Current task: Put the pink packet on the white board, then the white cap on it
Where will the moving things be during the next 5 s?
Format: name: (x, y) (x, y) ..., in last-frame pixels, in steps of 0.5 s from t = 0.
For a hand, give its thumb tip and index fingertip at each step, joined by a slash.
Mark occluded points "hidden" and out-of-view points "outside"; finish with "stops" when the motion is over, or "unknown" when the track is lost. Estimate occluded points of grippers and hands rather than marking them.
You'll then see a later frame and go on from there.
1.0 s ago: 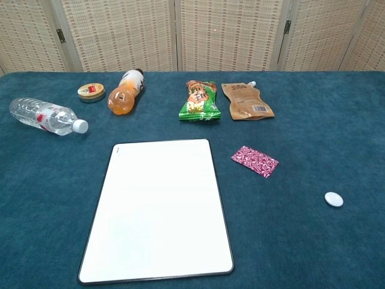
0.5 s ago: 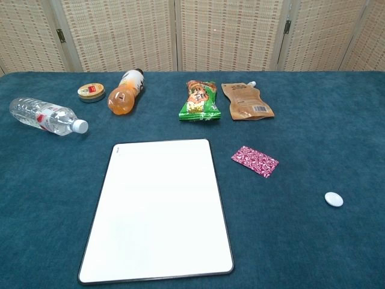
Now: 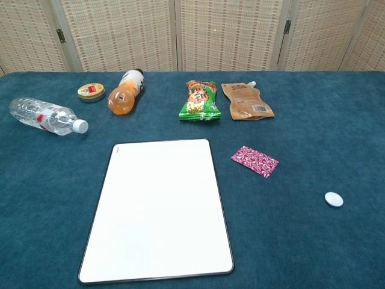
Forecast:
pink patterned packet: (255, 161) (255, 161) (255, 161) (255, 161) (255, 161) (255, 161) (255, 161) (256, 161) (256, 161) (248, 154) (205, 167)
five-fingered robot hand: outside (368, 139)/(321, 91) (291, 155)/(250, 122) (287, 170)/(245, 141) (277, 175)/(235, 150) (274, 174)/(234, 150) (273, 173)/(236, 150) (274, 173)/(237, 150) (274, 173)/(237, 149) (263, 167)/(230, 147) (223, 178)/(185, 157)

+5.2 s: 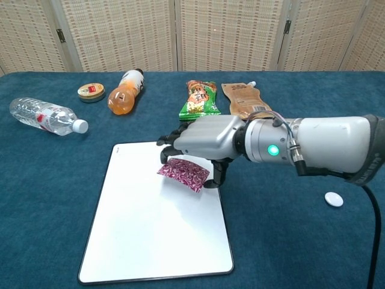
pink patterned packet: (184, 174) (174, 182) stops
round white cap: (334, 199) (334, 199) (334, 199) (334, 199) (334, 199) (334, 199) (334, 199) (297, 183) (227, 173) (187, 173) (179, 177)
five-fingered robot hand: (205, 185)/(164, 162) (231, 177)/(182, 144) (322, 180)/(276, 147) (351, 205)/(312, 177) (350, 210)/(322, 189) (346, 209)/(325, 194) (342, 207)/(325, 195) (305, 190)/(289, 179) (235, 179)/(220, 168) (194, 179)/(180, 169) (189, 174)/(166, 159)

